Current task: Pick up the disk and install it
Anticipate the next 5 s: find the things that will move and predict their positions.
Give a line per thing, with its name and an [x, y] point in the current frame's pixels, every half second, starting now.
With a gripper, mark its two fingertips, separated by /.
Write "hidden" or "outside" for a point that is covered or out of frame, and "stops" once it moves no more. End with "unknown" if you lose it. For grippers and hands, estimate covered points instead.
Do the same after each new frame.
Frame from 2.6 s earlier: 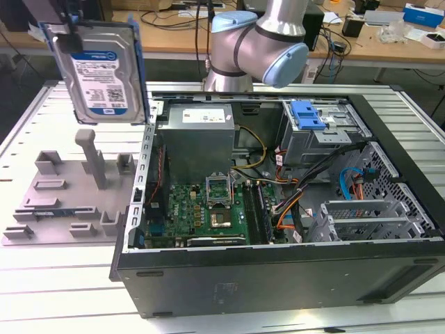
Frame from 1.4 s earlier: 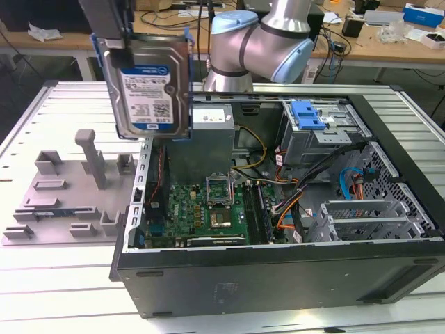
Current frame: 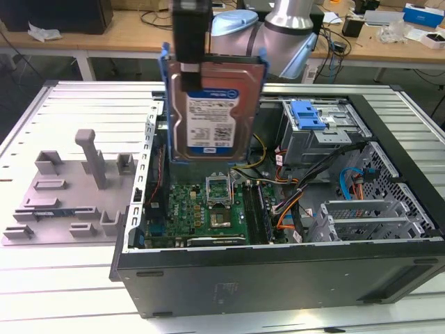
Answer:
hard disk in blue caddy: [213, 109] [236, 114] [260, 119] [286, 125] [289, 126] [289, 126] [289, 126] [289, 126] [289, 127] [291, 130] [296, 138]
gripper: [190, 76]/[190, 88] [213, 80]/[214, 92] [241, 85]/[243, 98] [267, 90]/[272, 104] [269, 90]/[274, 104] [269, 90]/[274, 104] [269, 91]/[274, 104] [269, 91]/[274, 104] [269, 90]/[274, 104] [271, 96]/[275, 111] [276, 102]/[281, 119]

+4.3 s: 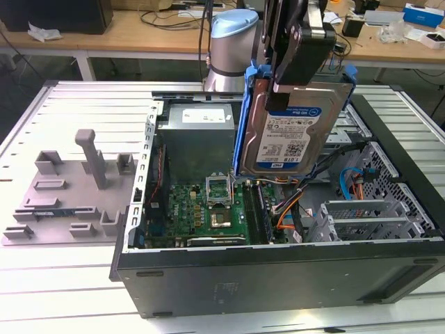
hard disk in blue caddy: [289, 127] [294, 135] [309, 140] [331, 143] [346, 146] [362, 148] [377, 151] [388, 154] [392, 155] [399, 157] [402, 158]
gripper: [270, 92]/[274, 107] [272, 101]/[277, 117] [289, 105]/[295, 122] [311, 108]/[318, 124] [336, 112]/[345, 129] [356, 114]/[366, 132] [368, 115]/[378, 133] [378, 117]/[390, 134] [383, 119]/[394, 136] [389, 121]/[401, 138] [391, 122]/[403, 139]

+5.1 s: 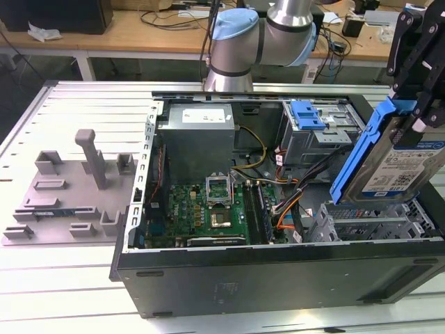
hard disk in blue caddy: [402, 159] [402, 159] [402, 160] [401, 161] [401, 163] [400, 165] [399, 167] [398, 168] [397, 171] [397, 174] [396, 176]
gripper: [391, 122]/[403, 139] [390, 123]/[402, 140] [389, 125]/[401, 142] [389, 126]/[401, 143] [388, 127]/[400, 144] [388, 129]/[400, 146] [387, 132]/[399, 149] [386, 134]/[398, 151] [385, 136]/[397, 153] [385, 139]/[396, 156] [383, 143]/[394, 160]

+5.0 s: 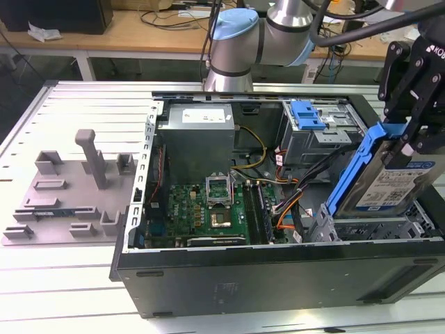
hard disk in blue caddy: [396, 176] [393, 180] [389, 184] [386, 189] [379, 199] [366, 215] [357, 225] stops
gripper: [383, 143]/[394, 160] [380, 147]/[391, 165] [377, 155]/[387, 172] [374, 161]/[384, 178] [372, 167]/[382, 184] [370, 163]/[384, 190] [370, 163]/[384, 190] [370, 163]/[384, 190] [370, 164]/[384, 190] [367, 159]/[381, 185] [358, 148]/[372, 169]

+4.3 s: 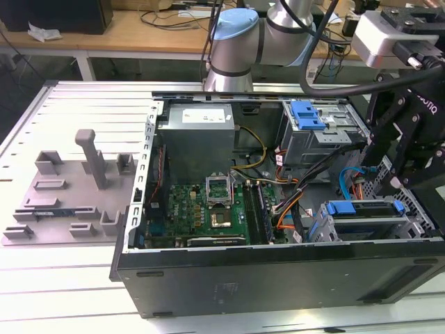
gripper: [370, 164]/[384, 190] [360, 149]/[373, 171] [357, 147]/[372, 166] [359, 147]/[376, 162] [371, 147]/[389, 162] [376, 150]/[393, 165] [379, 153]/[396, 167] [382, 153]/[398, 166] [382, 151]/[397, 163] [373, 146]/[386, 157] [369, 152]/[381, 163]

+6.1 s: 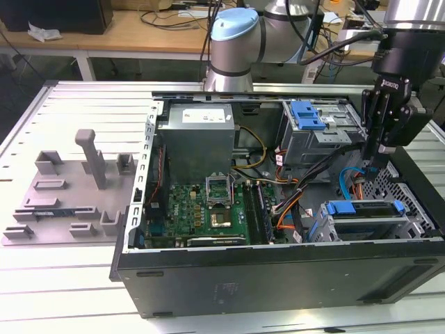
gripper: [370, 159]/[378, 166] [371, 162]/[379, 169] [369, 163]/[377, 170] [367, 165]/[375, 172] [366, 166]/[374, 172] [367, 167]/[371, 171] [368, 169]/[370, 170] [371, 170]/[373, 172] [373, 168]/[375, 170] [377, 168]/[379, 170] [381, 174]/[383, 177]

